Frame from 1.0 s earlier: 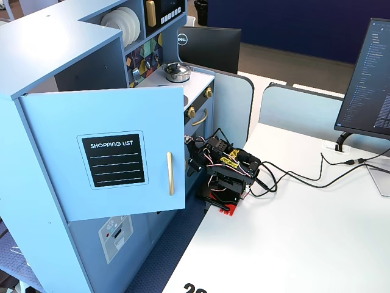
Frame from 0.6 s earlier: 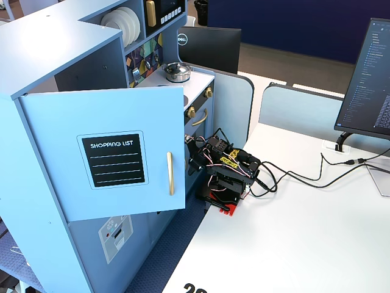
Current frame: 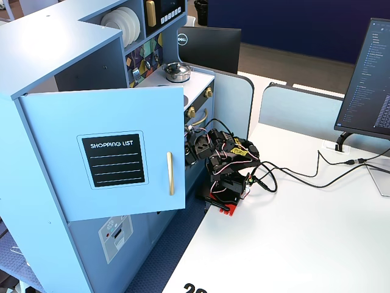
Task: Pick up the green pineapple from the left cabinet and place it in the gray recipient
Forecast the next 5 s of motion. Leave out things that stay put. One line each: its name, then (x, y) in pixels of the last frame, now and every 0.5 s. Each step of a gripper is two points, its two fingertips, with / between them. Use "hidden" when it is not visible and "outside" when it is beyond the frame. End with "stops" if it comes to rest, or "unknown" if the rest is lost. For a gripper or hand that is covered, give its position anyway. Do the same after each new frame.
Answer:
black robot gripper: (172, 169)/(169, 165) (163, 155)/(161, 149) (155, 155)/(153, 145) (149, 156)/(147, 145) (143, 157)/(141, 146) (137, 157)/(135, 147) (132, 154)/(130, 148) (140, 154)/(139, 147) (149, 154)/(147, 147) (161, 139)/(160, 132) (170, 107)/(172, 100)

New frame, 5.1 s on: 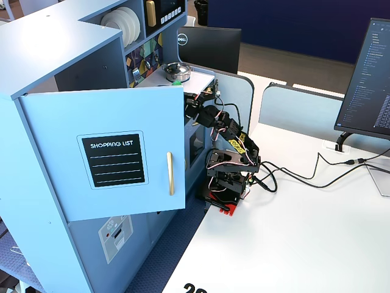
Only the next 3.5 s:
green toy pineapple: (175, 92) (153, 90) hidden hidden hidden hidden hidden hidden
black robot gripper: (172, 100)/(174, 93) (152, 99)/(154, 92) (147, 106)/(151, 96) (153, 111)/(157, 100) (170, 134)/(171, 127) (180, 170)/(177, 166) (188, 176)/(184, 173) (188, 176)/(184, 173)

